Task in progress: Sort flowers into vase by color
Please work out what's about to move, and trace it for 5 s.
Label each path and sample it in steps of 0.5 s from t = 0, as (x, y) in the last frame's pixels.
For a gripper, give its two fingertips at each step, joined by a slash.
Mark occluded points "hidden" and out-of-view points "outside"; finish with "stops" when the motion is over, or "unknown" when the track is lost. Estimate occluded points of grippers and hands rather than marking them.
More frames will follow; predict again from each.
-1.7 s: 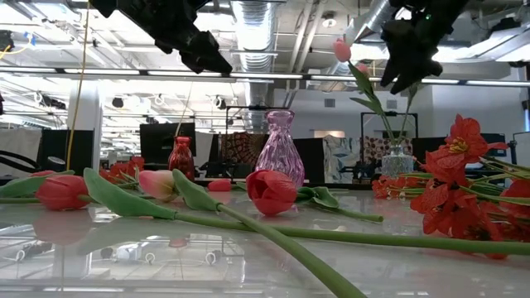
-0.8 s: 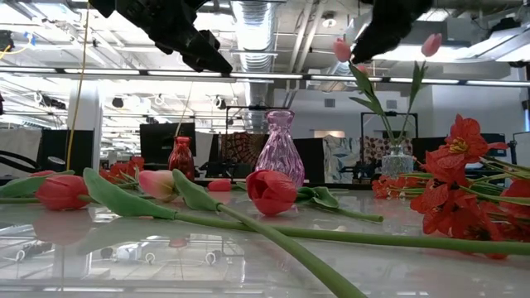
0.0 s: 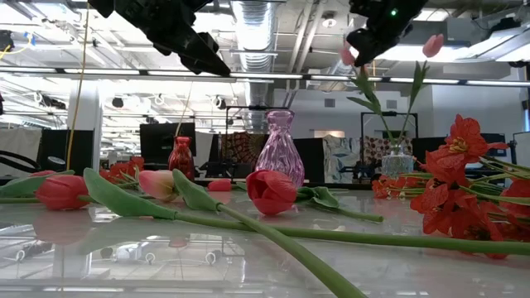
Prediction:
pink tulip with yellowish base: (238, 220) (238, 220) (238, 220) (238, 220) (238, 220) (238, 220) (238, 220) (221, 171) (192, 88) (200, 49) (234, 40)
robot's left gripper: (227, 72)/(215, 61) (227, 72)/(215, 61) (205, 90)/(191, 76) (196, 81)/(167, 65) (235, 135)/(195, 126) (241, 186)/(195, 183) (228, 208)/(189, 213) (201, 206)/(199, 206) (205, 110)/(205, 110) (206, 34)/(206, 34) (232, 40)/(232, 40)
robot's right gripper: (356, 66)/(357, 65) (358, 50)/(358, 50) (389, 15)/(388, 16) (384, 31)/(382, 33) (401, 34)/(400, 36) (401, 35)/(399, 37) (399, 33)/(397, 35) (393, 27)/(392, 29) (387, 27)/(387, 30) outside/(313, 6) outside/(272, 30)

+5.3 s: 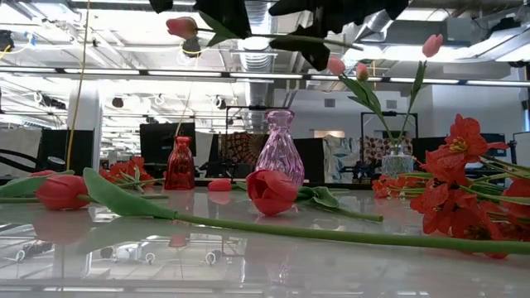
pink tulip with yellowish base: (253, 34) (254, 35) (254, 37) (254, 35) (262, 31) hidden hidden (396, 7) stops
robot's left gripper: (246, 36)/(246, 36) (254, 38)/(254, 38) (258, 35)/(258, 35) (262, 32)/(255, 37) outside outside outside outside outside outside outside
robot's right gripper: (271, 15)/(271, 46) (274, 23)/(274, 53) (276, 38)/(276, 48) (277, 45)/(277, 46) (296, 36)/(296, 37) (344, 2)/(344, 3) outside outside outside outside outside

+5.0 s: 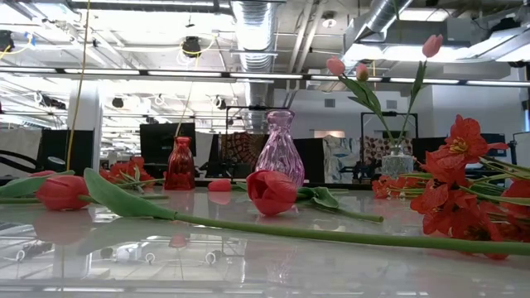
pink tulip with yellowish base: (395, 7) (387, 13) (392, 39) (387, 71) (384, 76) (382, 81) (377, 91) (374, 102) (374, 105) (372, 107) (368, 108)
robot's left gripper: outside outside outside outside outside outside outside stops
robot's right gripper: outside outside (392, 54)/(392, 54) (391, 79)/(392, 79) (391, 79)/(391, 79) (385, 83)/(386, 83) (379, 100)/(379, 101) (379, 104)/(380, 103) (383, 111)/(384, 111) (384, 115)/(390, 114) (379, 114)/(391, 111)

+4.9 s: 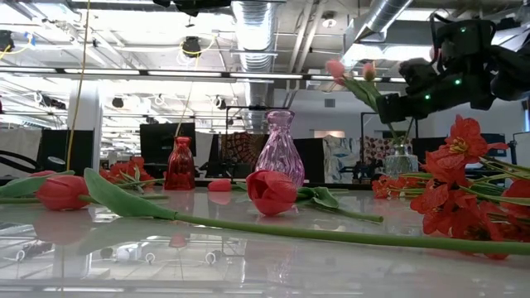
pink tulip with yellowish base: (370, 108) (360, 108) (355, 108) (361, 106) (376, 104) (375, 105) (370, 106) stops
clear glass vase: (402, 168) (398, 167) stops
robot's left gripper: (229, 2)/outside (229, 2)/outside (227, 7)/(218, 1) (227, 7)/(218, 1) (227, 9)/(218, 3) (226, 9)/(217, 3) (226, 9)/(217, 3) (226, 8)/(217, 2) (218, 24)/(208, 18) (185, 68)/(176, 56) (106, 104)/(97, 84)
robot's right gripper: (379, 114)/(390, 112) (369, 116)/(381, 106) (375, 127)/(385, 116) (385, 136)/(397, 126) (386, 146)/(399, 139) (391, 149)/(405, 144) (388, 134)/(403, 132) (382, 91)/(393, 99) (380, 57)/(382, 77) (386, 60)/(383, 85) (393, 51)/(383, 81)

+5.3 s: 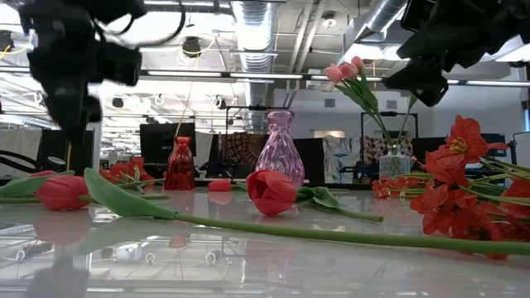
pink tulip with yellowish base: (40, 193) (40, 193) (40, 193) (40, 193) (40, 193) (40, 193) (40, 193) (53, 151) (70, 99) (111, 55) (165, 24)
red tulip: (89, 181) (89, 181) (89, 181) (89, 181) (89, 181) (89, 181) (89, 181) (89, 159) (88, 132) (88, 114) (96, 161)
robot's left gripper: (77, 145)/(73, 129) (80, 150)/(77, 130) (102, 138)/(95, 126) (100, 138)/(91, 129) (55, 162)/(48, 157) (27, 177)/(16, 176) outside (56, 173)/(56, 173) (142, 59)/(142, 59) outside outside
robot's right gripper: (396, 56)/(385, 85) (384, 63)/(376, 90) (379, 64)/(373, 89) (381, 51)/(376, 82) (380, 60)/(373, 86) (381, 60)/(373, 85) (381, 60)/(373, 85) (381, 60)/(373, 86) (390, 53)/(380, 81) (390, 52)/(379, 80) outside/(357, 1)

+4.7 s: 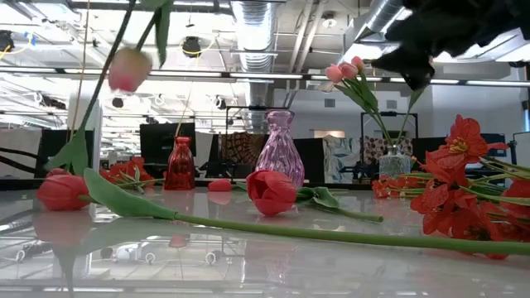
pink tulip with yellowish base: (142, 41) (180, 12) (187, 2) (205, 2) (199, 3) (209, 8) hidden (318, 11) (367, 14) (388, 27) (402, 35)
red tulip: (89, 113) (101, 194) stops
robot's left gripper: outside outside outside outside outside outside outside (198, 12)/outside outside (245, 2)/outside outside
robot's right gripper: (385, 37)/(371, 63) outside outside outside outside outside outside (315, 4)/(315, 4) outside (391, 4)/(391, 4) (402, 38)/(402, 38)

